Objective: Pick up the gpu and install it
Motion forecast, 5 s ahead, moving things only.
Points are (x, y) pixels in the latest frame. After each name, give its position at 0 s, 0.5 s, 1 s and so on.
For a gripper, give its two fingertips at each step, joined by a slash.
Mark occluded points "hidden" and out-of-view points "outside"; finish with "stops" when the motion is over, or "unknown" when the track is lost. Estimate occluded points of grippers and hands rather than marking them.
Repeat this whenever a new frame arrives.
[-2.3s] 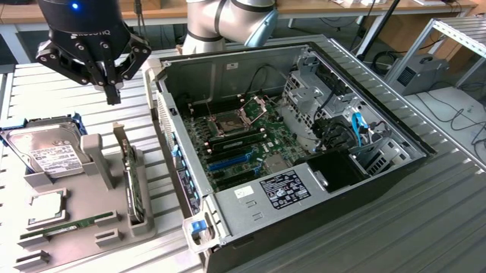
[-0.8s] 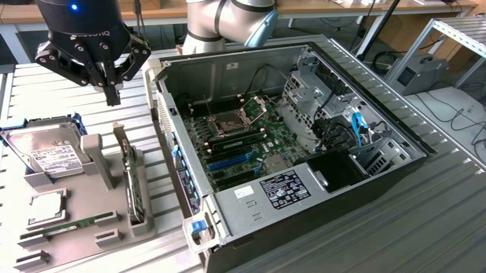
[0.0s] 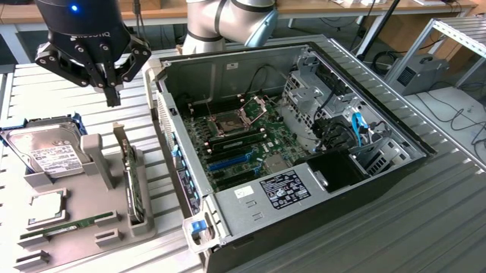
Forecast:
gripper: (115, 103)/(115, 103) (116, 104)/(115, 104) (116, 106)/(116, 106) (116, 106)/(116, 106) (116, 107)/(116, 107) (117, 109)/(116, 109) (118, 114)/(117, 114) (119, 119)/(119, 119) (119, 121)/(119, 121) (120, 123)/(119, 124) (120, 125)/(120, 125)

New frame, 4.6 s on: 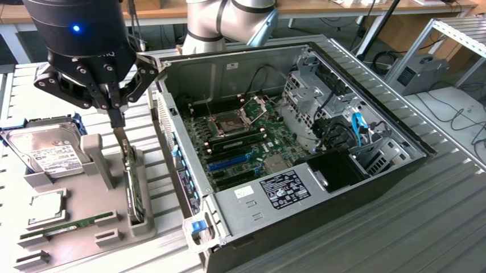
gripper: (120, 124)/(120, 124) (120, 126)/(120, 126) (121, 128)/(120, 128) (121, 130)/(121, 130) (122, 132)/(121, 132) (122, 134)/(122, 134) (123, 136)/(122, 136) (123, 138)/(123, 139) (124, 141)/(123, 141) (124, 143)/(124, 143) (125, 145)/(124, 145)

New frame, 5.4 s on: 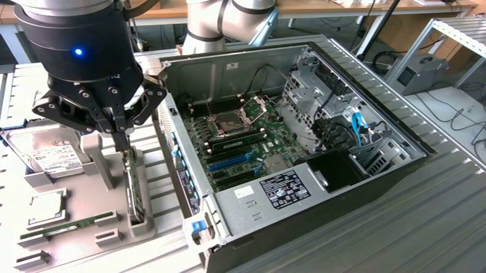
gripper: (125, 147)/(125, 147) (126, 149)/(125, 149) (126, 152)/(126, 152) (127, 154)/(126, 154) (127, 157)/(127, 157) (128, 160)/(127, 160) (129, 162)/(128, 162) (129, 165)/(129, 165) (130, 167)/(129, 167) (130, 170)/(130, 170) (131, 173)/(130, 173)

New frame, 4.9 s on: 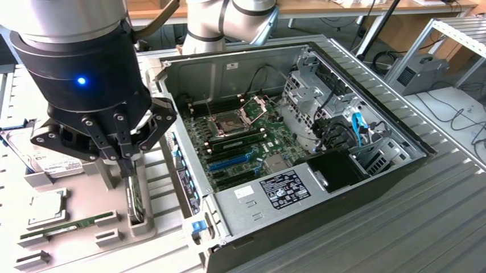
gripper: (131, 172)/(130, 172) (132, 176)/(131, 176) (132, 179)/(132, 179) (133, 182)/(132, 182) (134, 185)/(133, 185) (134, 188)/(134, 188) (135, 192)/(135, 192) (136, 196)/(136, 196) (137, 199)/(136, 199) (138, 202)/(137, 202) (138, 205)/(138, 205)

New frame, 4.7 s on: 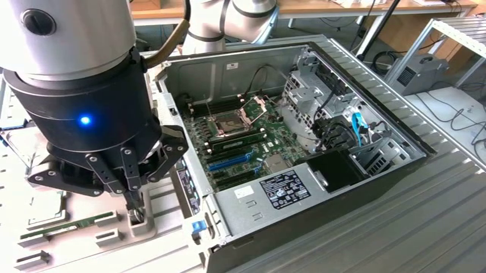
gripper: (138, 203)/(137, 203) (139, 206)/(138, 206) (139, 209)/(139, 209) (140, 213)/(140, 213) (141, 216)/(140, 216) (142, 220)/(141, 220) (143, 224)/(142, 224) (144, 228)/(143, 228) (145, 231)/(144, 232) (145, 235)/(145, 235) (146, 239)/(146, 239)

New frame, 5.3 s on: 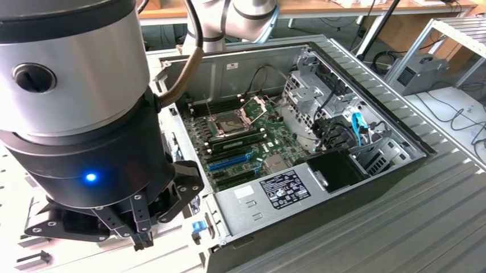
gripper: (147, 241)/(146, 242) (148, 245)/(147, 245) (149, 249)/(148, 250) (150, 254)/(149, 254) (151, 258)/(150, 258) (152, 262)/(151, 262) (153, 266)/(152, 266) (154, 270)/(153, 271) outside outside outside

